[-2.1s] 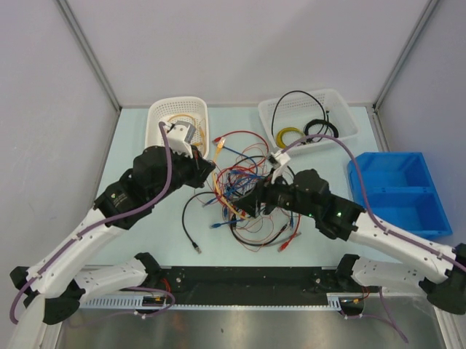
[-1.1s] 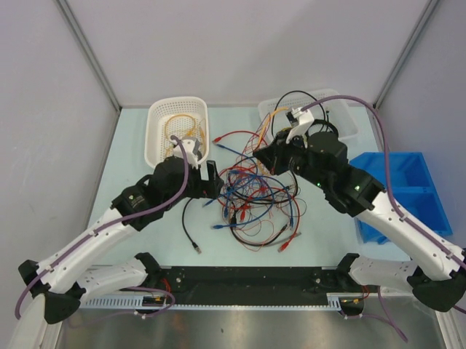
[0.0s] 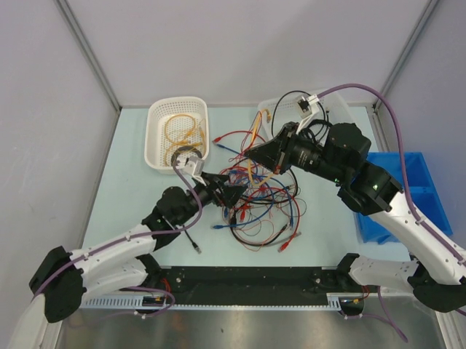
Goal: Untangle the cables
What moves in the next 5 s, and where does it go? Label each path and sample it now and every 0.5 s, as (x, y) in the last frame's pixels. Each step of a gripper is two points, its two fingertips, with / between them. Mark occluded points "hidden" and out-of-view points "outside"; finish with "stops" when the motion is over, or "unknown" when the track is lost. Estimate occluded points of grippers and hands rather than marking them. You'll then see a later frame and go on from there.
yellow ethernet cable: (256, 150) (256, 151) (292, 160) (289, 187) (295, 190) (307, 193) (280, 164) (238, 125) (206, 112) (188, 124) (172, 134)
thin red wire: (248, 156) (246, 156) (248, 150) (227, 119) (205, 112) (184, 118) (199, 139) (214, 170) (213, 189) (208, 196) (208, 196)
robot's left gripper: (230, 176)/(246, 184) (248, 167)/(248, 167) (204, 147)/(204, 147) (186, 86)/(186, 86) (155, 39)/(155, 39) (160, 36)/(160, 36) (186, 93)/(186, 93) (185, 154)/(185, 154) (178, 188)/(178, 188) (182, 194)/(182, 194) (183, 196)/(183, 196)
robot's right gripper: (246, 152)/(246, 152) (246, 155)/(246, 155) (277, 160)/(277, 160) (274, 183)/(274, 183) (283, 185)/(283, 185) (299, 187)/(299, 187) (266, 156)/(266, 156) (233, 98)/(233, 98) (179, 116)/(179, 116) (176, 119)/(176, 119) (158, 126)/(158, 126)

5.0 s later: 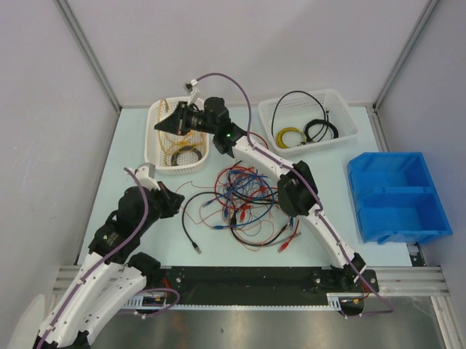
yellow ethernet cable: (172, 134) (179, 142) (178, 143) (178, 143) (178, 143) (178, 143) (178, 143) (178, 143) (177, 144) (175, 146) (175, 146)
thin red wire: (208, 196) (208, 196) (215, 192) (262, 139) (280, 127) (297, 117) (289, 127) (282, 134) (287, 135) (287, 149) (278, 157)
robot's left gripper: (183, 196)/(183, 196) (185, 196)/(185, 196) (197, 178)/(197, 178) (260, 93)/(260, 93) (304, 62)/(304, 62) (298, 61)/(298, 61) (289, 74)/(289, 74) (283, 85)/(283, 85) (234, 135)/(234, 135) (248, 173)/(248, 173) (260, 154)/(260, 154)
robot's right gripper: (158, 126)/(158, 126) (173, 131)/(188, 133) (230, 136)/(250, 128) (268, 223)/(268, 223) (267, 246)/(268, 245) (272, 214)/(297, 206) (266, 170)/(285, 168) (259, 166)/(262, 165) (315, 140)/(315, 140) (309, 136)/(309, 136) (280, 165)/(280, 165)

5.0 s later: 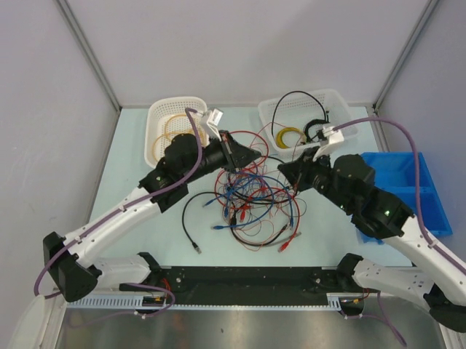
thin red wire: (277, 157) (277, 159) (280, 162) (280, 166) (281, 169) (282, 170) (290, 165) (310, 153) (331, 141) (364, 133) (393, 141)
robot's left gripper: (261, 153)/(261, 153) (274, 143)/(274, 143) (274, 142)/(274, 142) (279, 145)/(279, 145) (279, 145)/(279, 145) (277, 145)/(277, 145) (275, 146)/(275, 146) (268, 163)/(270, 163) (243, 179)/(262, 181) (225, 201)/(242, 203) (222, 208)/(239, 211)
robot's right gripper: (279, 165)/(279, 165) (264, 176)/(264, 176) (273, 174)/(278, 171) (268, 179)/(283, 172) (274, 178)/(292, 171) (299, 169)/(317, 165) (284, 157)/(300, 155) (299, 142)/(299, 142) (355, 103)/(355, 103) (417, 90)/(417, 90) (447, 110)/(447, 110)

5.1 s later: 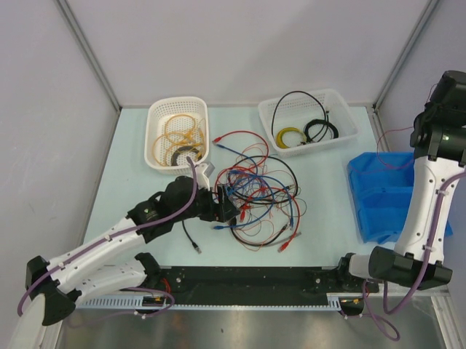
thin red wire: (398, 142) (381, 173) (379, 177) stops
short red ethernet cable: (290, 212) (290, 212) (290, 212) (290, 212) (290, 212) (290, 212) (290, 212) (290, 212) (288, 213) (283, 213) (247, 200)
tangled bundle of red, blue and black cables: (250, 194) (250, 194) (250, 194) (250, 194) (250, 194) (250, 194) (250, 194) (250, 194) (250, 194) (247, 195) (228, 199)
robot's left gripper: (222, 208)/(239, 211) (223, 211)/(240, 213) (223, 212)/(240, 214) (222, 211)/(239, 212) (217, 207)/(235, 207) (213, 211)/(231, 210) (213, 210)/(231, 209) (211, 211)/(229, 210) (211, 213)/(228, 212) (210, 214)/(228, 213) (207, 206)/(225, 205)
robot's right gripper: (451, 108)/(451, 108) (426, 147)/(426, 147) (409, 150)/(415, 166) (330, 118)/(342, 131) (254, 187)/(271, 186) (252, 201)/(267, 198) (254, 203)/(254, 203) (246, 192)/(259, 189) (283, 190)/(297, 191) (285, 198)/(287, 198) (249, 179)/(249, 179)

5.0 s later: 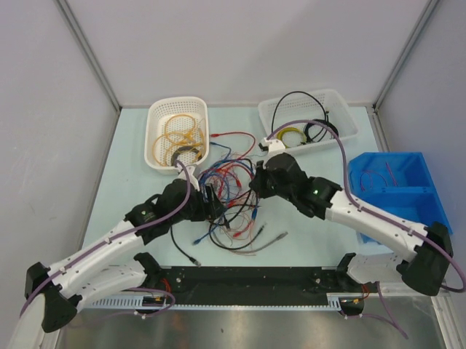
short red ethernet cable: (248, 201) (234, 191) (228, 193) (230, 192) (231, 192) (229, 191) (232, 185) (232, 183) (232, 177) (237, 175) (249, 169)
robot's left gripper: (207, 209)/(225, 207) (202, 174)/(219, 174) (214, 174)/(228, 168) (222, 180)/(235, 173) (228, 183)/(238, 172) (239, 180)/(239, 180) (232, 165)/(232, 165) (230, 170)/(230, 170) (233, 174)/(233, 174) (232, 175)/(232, 175) (222, 176)/(235, 180)
robot's right gripper: (253, 184)/(253, 184) (244, 185)/(244, 185) (242, 197)/(242, 197) (246, 199)/(246, 199) (248, 199)/(248, 199) (242, 207)/(242, 207) (253, 192)/(273, 181) (249, 168)/(262, 171) (228, 160)/(235, 163) (228, 161)/(232, 163) (244, 156)/(244, 156)

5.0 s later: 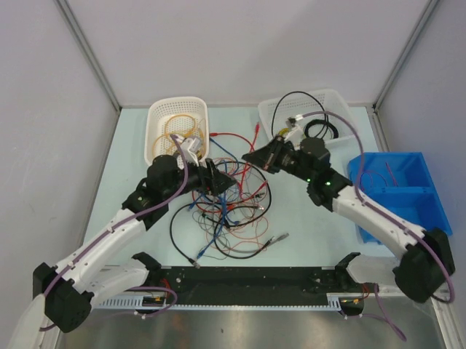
short red ethernet cable: (248, 169) (305, 156) (299, 152) (265, 136) (256, 129) (250, 129) (268, 120) (284, 116) (278, 118) (268, 123) (292, 115)
robot's left gripper: (222, 176)/(235, 180) (220, 175)/(227, 177) (225, 187)/(237, 191) (233, 190)/(242, 198) (242, 183)/(253, 191) (251, 176)/(254, 178) (233, 185)/(234, 185) (225, 171)/(240, 172) (240, 169)/(255, 183) (246, 149)/(263, 162) (250, 162)/(250, 162)
robot's right gripper: (244, 156)/(244, 156) (330, 142)/(330, 142) (290, 137)/(290, 137) (267, 110)/(267, 110) (244, 113)/(244, 113) (242, 120)/(242, 120) (291, 95)/(291, 95) (284, 100)/(284, 100) (277, 101)/(277, 101) (265, 108)/(265, 108) (288, 107)/(288, 107)

